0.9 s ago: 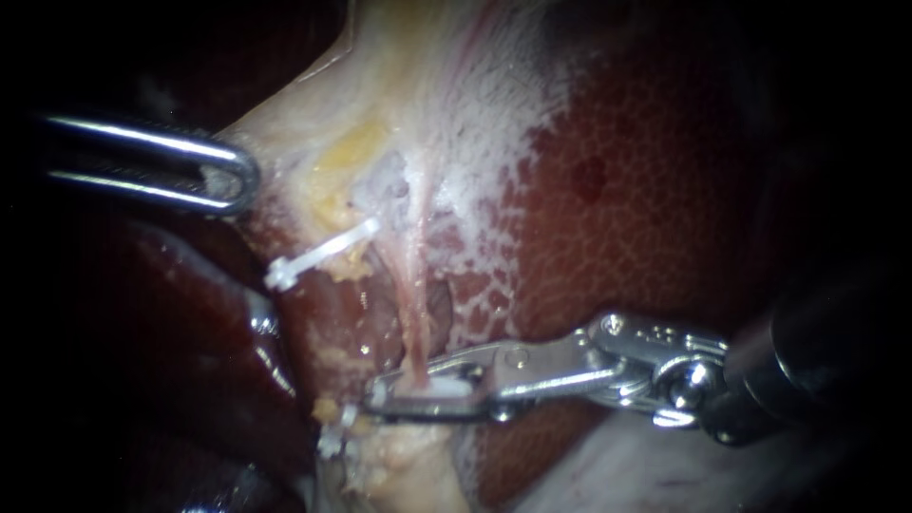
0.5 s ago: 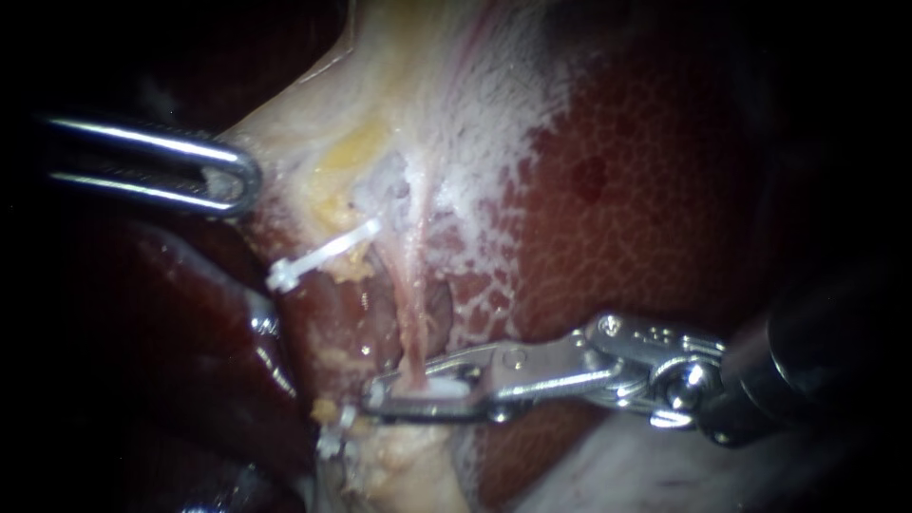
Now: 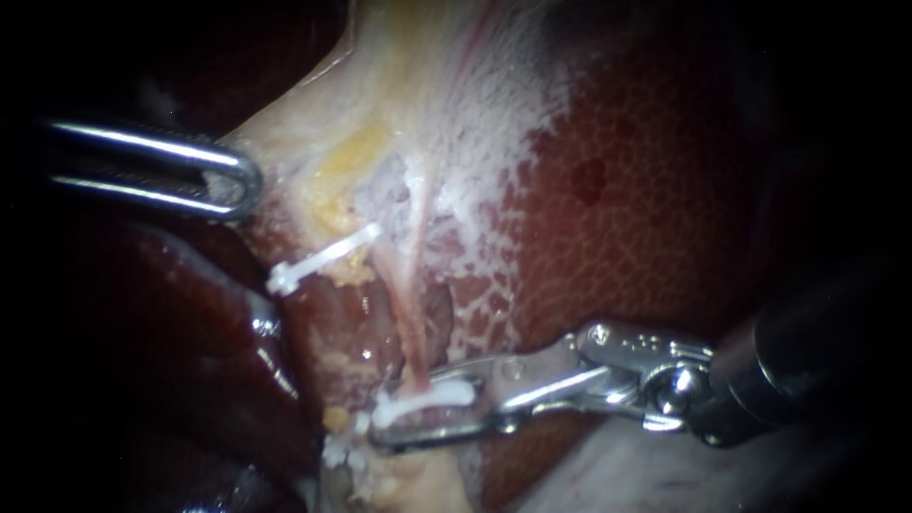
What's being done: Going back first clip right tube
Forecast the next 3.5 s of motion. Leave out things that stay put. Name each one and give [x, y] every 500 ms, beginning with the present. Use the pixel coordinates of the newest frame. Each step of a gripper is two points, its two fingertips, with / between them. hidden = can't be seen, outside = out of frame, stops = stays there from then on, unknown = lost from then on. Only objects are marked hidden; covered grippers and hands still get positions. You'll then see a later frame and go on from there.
white surgical clip: [423, 399] [423, 395] [422, 391] [424, 389] [430, 386] [437, 384] [444, 382] [450, 380]
pale gallbladder tissue: [362, 133] [363, 133] [363, 134] [365, 134] [373, 136] [386, 138] [400, 140] [413, 143]
left gripper: [259, 191]/[252, 184] [260, 192]/[253, 185] [261, 194]/[253, 186] [265, 195]/[256, 188] [274, 202]/[266, 195] [301, 217]/[292, 209] [336, 234]/[328, 226] [372, 251]/[363, 242]
right gripper: [378, 395]/[372, 437] [407, 373]/[413, 439] [437, 351]/[453, 441] [505, 311]/[523, 412] [541, 281]/[557, 386] [547, 271]/[561, 376] [551, 268]/[564, 372] [556, 265]/[567, 369]

